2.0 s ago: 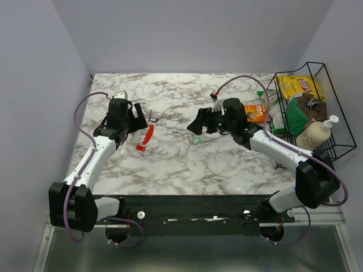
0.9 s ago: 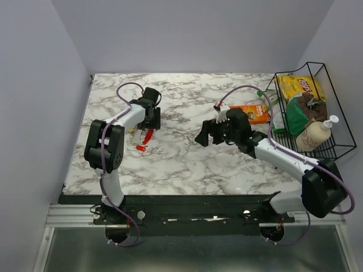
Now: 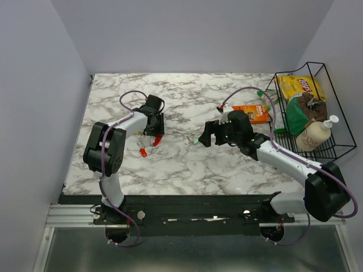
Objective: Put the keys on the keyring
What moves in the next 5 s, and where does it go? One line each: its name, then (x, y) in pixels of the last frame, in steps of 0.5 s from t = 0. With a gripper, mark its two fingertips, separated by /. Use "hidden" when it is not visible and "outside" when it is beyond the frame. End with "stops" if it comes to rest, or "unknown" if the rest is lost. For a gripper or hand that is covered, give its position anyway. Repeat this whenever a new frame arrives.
metal key holder with red handle and tagged keys: (153, 138) (170, 139) (170, 139) (170, 139) (170, 139) (170, 139) (170, 140) (170, 140) (170, 140) (170, 141) (173, 144)
robot's left gripper: (156, 135)/(162, 135) (172, 138)/(181, 137) (154, 126)/(164, 122) (130, 144)/(139, 138) (133, 146)/(142, 140) (134, 147)/(143, 141) (134, 147)/(143, 142) (134, 148)/(143, 142) (134, 148)/(143, 142) (137, 148)/(146, 142) (140, 138)/(148, 135)
robot's right gripper: (199, 139)/(214, 135) (201, 138)/(215, 134) (199, 140)/(212, 135) (180, 140)/(193, 132) (165, 140)/(174, 134) (156, 146)/(162, 141) (158, 148)/(163, 145) (158, 149)/(160, 147) (158, 149)/(159, 148) (161, 150)/(161, 150) (164, 149)/(164, 149)

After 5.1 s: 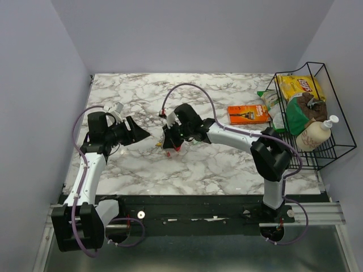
metal key holder with red handle and tagged keys: (173, 145) (166, 152) (161, 158) (165, 158) (166, 158) (166, 158) (167, 158) (168, 156) (165, 151) (160, 148) (157, 149)
robot's left gripper: (141, 135)/(149, 133) (152, 132)/(157, 133) (156, 134)/(160, 136) (157, 136)/(160, 139) (161, 139)/(163, 142) (163, 141)/(166, 144) (167, 143)/(167, 144) (168, 144)/(168, 144) (165, 141)/(165, 141) (156, 144)/(156, 144) (150, 148)/(150, 148)
robot's right gripper: (164, 147)/(164, 147) (161, 145)/(161, 145) (162, 144)/(162, 144) (165, 143)/(165, 143) (165, 145)/(165, 145) (166, 144)/(166, 144) (167, 143)/(167, 143) (169, 138)/(172, 124) (172, 137)/(175, 123) (173, 142)/(174, 126) (175, 144)/(175, 128)

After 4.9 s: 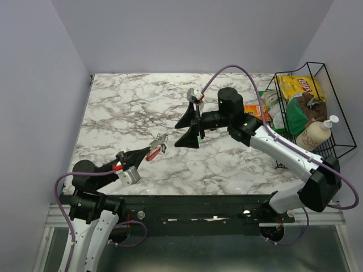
metal key holder with red handle and tagged keys: (156, 148) (161, 154) (161, 155) (162, 157) stops
robot's left gripper: (151, 148)/(151, 148) (153, 148)/(153, 148) (161, 142)/(161, 142) (161, 144)/(161, 144) (161, 146)/(161, 146) stops
robot's right gripper: (175, 144)/(175, 128) (175, 143)/(174, 127) (172, 137)/(170, 127) (172, 131)/(174, 126) (169, 132)/(173, 130) (171, 145)/(176, 144) (170, 145)/(176, 143) (170, 143)/(176, 142) (170, 147)/(177, 146) (169, 145)/(174, 144) (168, 146)/(173, 146)

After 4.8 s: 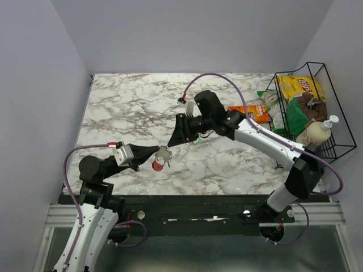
metal key holder with red handle and tagged keys: (162, 159) (162, 159) (163, 159) (163, 159) (164, 160) (163, 163) (163, 162) (166, 167) (169, 161) (173, 166) (176, 169)
robot's right gripper: (168, 145)/(172, 145) (168, 146)/(173, 145) (173, 147)/(173, 136) (167, 147)/(167, 139) (164, 151)/(163, 143) (162, 148)/(162, 148) (163, 149)/(163, 149) (166, 149)/(166, 149) (168, 148)/(168, 148) (174, 149)/(174, 149) (177, 155)/(177, 155)

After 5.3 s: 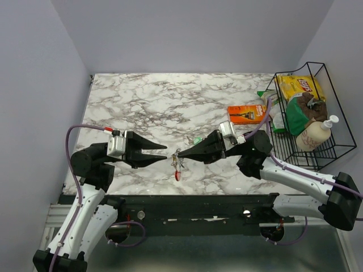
metal key holder with red handle and tagged keys: (177, 166) (175, 171) (175, 170) (178, 167) (173, 156) (168, 152) (166, 156) (165, 159) (164, 158) (163, 159) (175, 157)
robot's left gripper: (167, 147)/(167, 156) (172, 148)/(171, 156) (175, 152)/(174, 157) (176, 153)/(176, 153) (172, 142)/(172, 142) (164, 140)/(164, 140) (161, 144)/(161, 144) (161, 144)/(161, 144) (162, 145)/(162, 145) (162, 142)/(163, 146) (171, 129)/(174, 143)
robot's right gripper: (178, 154)/(178, 154) (178, 154)/(178, 154) (178, 154)/(178, 154) (178, 154)/(178, 154) (180, 155)/(179, 134) (170, 140)/(171, 127) (167, 144)/(167, 132) (163, 146)/(163, 140) (163, 146)/(162, 144) (164, 146)/(164, 146) (175, 143)/(175, 143)

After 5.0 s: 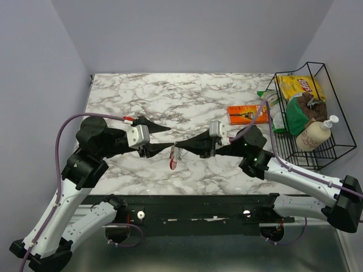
metal key holder with red handle and tagged keys: (175, 157) (183, 163) (183, 163) (181, 161) (180, 160) (178, 155) (172, 154) (171, 156) (172, 156) (176, 160) (183, 156)
robot's left gripper: (171, 129)/(174, 143) (174, 138)/(175, 150) (180, 139)/(179, 146) (181, 141)/(181, 148) (182, 144)/(182, 144) (179, 137)/(179, 137) (173, 139)/(173, 139) (172, 140)/(172, 140) (172, 139)/(172, 141) (175, 130)/(176, 144) (178, 131)/(178, 143)
robot's right gripper: (175, 143)/(175, 143) (183, 143)/(183, 143) (185, 145)/(185, 145) (184, 145)/(184, 145) (182, 145)/(182, 145) (184, 144)/(188, 126) (174, 143)/(175, 131) (170, 142)/(171, 137) (170, 140)/(170, 140) (177, 139)/(177, 139) (187, 142)/(187, 142)

